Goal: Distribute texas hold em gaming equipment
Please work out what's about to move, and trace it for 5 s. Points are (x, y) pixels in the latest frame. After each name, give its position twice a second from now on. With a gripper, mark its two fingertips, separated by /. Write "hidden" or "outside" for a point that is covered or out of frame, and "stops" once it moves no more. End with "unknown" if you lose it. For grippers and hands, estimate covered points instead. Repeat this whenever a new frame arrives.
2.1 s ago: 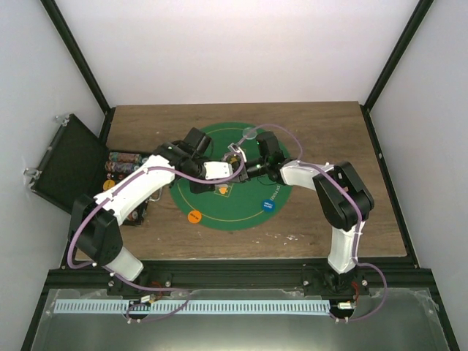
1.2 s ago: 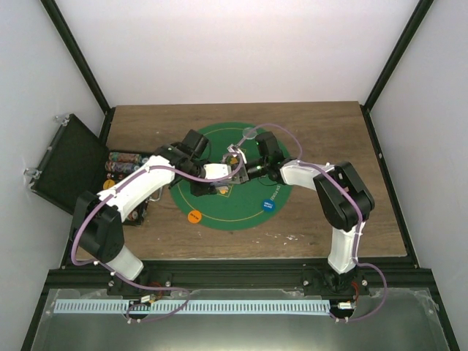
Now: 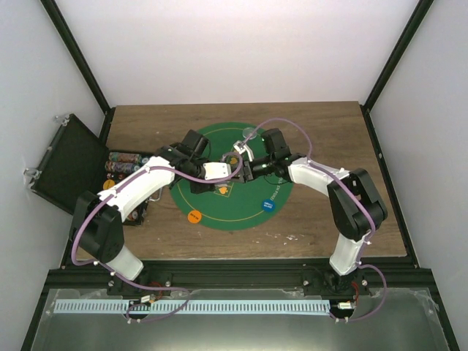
deck of playing cards: (221, 180) (221, 180) (221, 179) (221, 179) (221, 179) (220, 178) (214, 176) (204, 174) (199, 173) (198, 173) (193, 170)
blue-backed playing card: (223, 179) (223, 179) (223, 179) (223, 178) (223, 178) (225, 176) (241, 163) (260, 152) (267, 153) (256, 164) (223, 187)
blue-backed playing card: hidden hidden hidden hidden hidden hidden hidden (204, 172) (199, 172) (198, 172) (193, 169)
robot's left gripper: (213, 177)/(215, 190) (213, 177)/(214, 190) (212, 177)/(214, 189) (212, 176)/(214, 189) (211, 176)/(213, 189) (210, 175)/(212, 188) (206, 173)/(209, 186) (193, 172)/(198, 183) (189, 174)/(195, 185) (189, 174)/(195, 185) (183, 173)/(190, 184)
robot's right gripper: (223, 177)/(227, 176) (218, 178)/(222, 176) (224, 175)/(228, 174) (226, 175)/(228, 175) (228, 176)/(228, 176) (233, 171)/(233, 171) (249, 158)/(249, 158) (272, 153)/(272, 153) (277, 150)/(277, 150) (276, 154)/(276, 154) (225, 200)/(225, 200)

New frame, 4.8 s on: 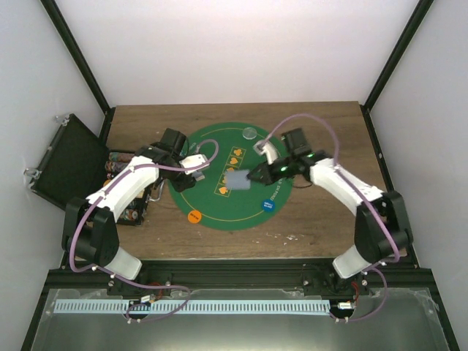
deck of playing cards: (197, 173) (186, 165) (179, 162) (178, 161) (178, 161) (184, 163) (200, 170) stops
blue-backed playing card: (238, 180) (202, 198) (187, 190) (180, 206) stops
blue-backed playing card: (197, 172) (186, 164) (179, 161) (178, 160) (178, 160) (184, 162) (200, 168) (203, 168) (204, 168) (204, 167) (206, 164)
robot's left gripper: (187, 174)/(193, 185) (174, 166)/(182, 176) (167, 163)/(175, 173) (164, 163)/(173, 173) (164, 164)/(173, 173) (169, 163)/(177, 173) (192, 168)/(197, 181) stops
robot's right gripper: (247, 178)/(247, 178) (211, 195)/(211, 195) (196, 185)/(196, 185) (190, 200)/(190, 200) (188, 197)/(191, 193) (219, 169)/(229, 162) (213, 160)/(218, 159) (201, 167)/(205, 166) (203, 166)/(207, 165) (207, 165)/(209, 163) (210, 163)/(210, 163)

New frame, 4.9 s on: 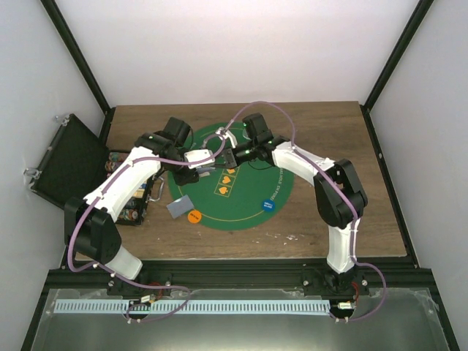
blue-backed playing card: (205, 165) (213, 160) (262, 176) (277, 193) (283, 198) stops
blue-backed playing card: hidden (201, 168) (200, 166) (200, 166) (200, 166) (202, 170) (207, 170) (209, 170) (210, 168) (210, 166) (214, 165)
robot's right gripper: (210, 164)/(210, 164) (218, 157)/(218, 157) (270, 173)/(270, 173) (284, 194)/(284, 194) (292, 200)/(293, 201) (292, 179)/(312, 189) (233, 161)/(240, 158) (210, 162)/(213, 160) (203, 168)/(207, 166) (210, 161)/(213, 159) (216, 159)/(216, 159)

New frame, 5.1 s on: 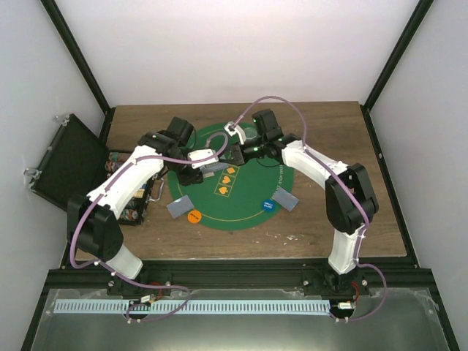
deck of playing cards: (207, 170) (189, 161) (175, 153) (174, 152) (174, 152) (174, 152) (174, 152) (174, 152) (185, 159) (202, 170) (209, 172)
blue-backed playing card: (215, 165) (210, 169) (190, 193) (179, 194) (180, 202) (181, 204) (182, 204) (183, 203) stops
blue-backed playing card: hidden (181, 155) (175, 152) (174, 151) (174, 151) (174, 151) (174, 151) (174, 151) (185, 158) (202, 168) (209, 170)
robot's left gripper: (197, 171)/(201, 181) (177, 165)/(184, 174) (160, 155)/(169, 163) (160, 154)/(169, 163) (160, 154)/(169, 163) (160, 154)/(169, 163) (161, 154)/(169, 163) (161, 154)/(170, 163) (162, 156)/(170, 165) (192, 170)/(196, 181) (200, 172)/(203, 184)
robot's right gripper: (217, 159)/(217, 159) (231, 144)/(231, 144) (190, 192)/(190, 192) (181, 191)/(181, 191) (183, 198)/(183, 198) (183, 201)/(183, 201) (181, 200)/(185, 198) (180, 195)/(187, 191) (185, 184)/(196, 175) (220, 161)/(227, 160) (205, 167)/(209, 165)

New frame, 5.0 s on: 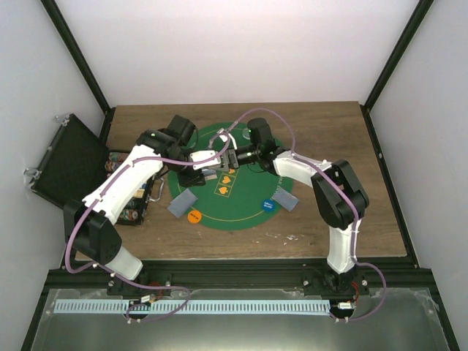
deck of playing cards: (209, 173) (209, 173) (209, 170) (208, 169) (207, 168) (203, 167) (200, 164) (200, 164) (200, 164) (201, 167) (208, 172)
blue-backed playing card: (209, 170) (209, 170) (209, 168) (209, 167) (210, 164) (224, 154) (270, 185) (285, 197) stops
robot's left gripper: (200, 172)/(204, 184) (200, 172)/(203, 183) (199, 170)/(203, 180) (198, 169)/(202, 180) (197, 168)/(201, 179) (194, 168)/(198, 179) (189, 165)/(194, 175) (189, 165)/(194, 175) (189, 165)/(194, 175) (191, 167)/(196, 178) (199, 173)/(202, 184)
robot's right gripper: (204, 166)/(208, 164) (204, 167)/(209, 164) (207, 167)/(212, 165) (210, 166)/(214, 165) (215, 163)/(216, 163) (228, 152)/(228, 152) (288, 184)/(288, 184) (292, 190)/(292, 190) (289, 193)/(299, 201) (287, 161)/(305, 167) (218, 156)/(221, 154)

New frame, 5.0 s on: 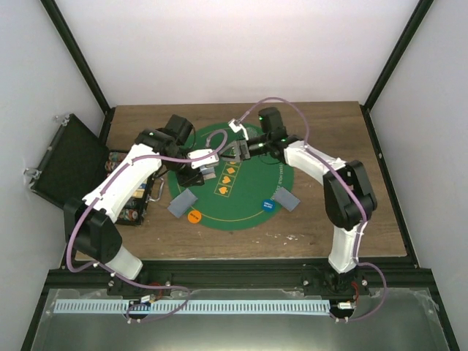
deck of playing cards: (208, 172) (208, 171) (207, 169) (205, 168) (197, 165) (183, 158) (183, 158) (183, 158) (183, 159) (184, 160) (193, 167)
red ten playing card: (208, 170) (208, 169) (208, 166) (207, 164) (216, 156) (214, 168) (217, 187) (217, 194) stops
robot's left gripper: (199, 173)/(202, 184) (200, 171)/(203, 182) (197, 169)/(201, 180) (195, 168)/(199, 179) (187, 167)/(192, 177) (173, 161)/(179, 170) (173, 161)/(179, 170) (173, 161)/(180, 171) (173, 162)/(179, 171) (173, 162)/(180, 171) (182, 168)/(187, 179)
robot's right gripper: (216, 157)/(220, 155) (208, 166)/(210, 166) (209, 165)/(210, 164) (212, 163)/(212, 163) (224, 152)/(224, 152) (218, 164)/(218, 164) (223, 194)/(223, 194) (222, 201)/(222, 201) (223, 201)/(223, 200) (227, 205)/(222, 190) (229, 141)/(238, 125)

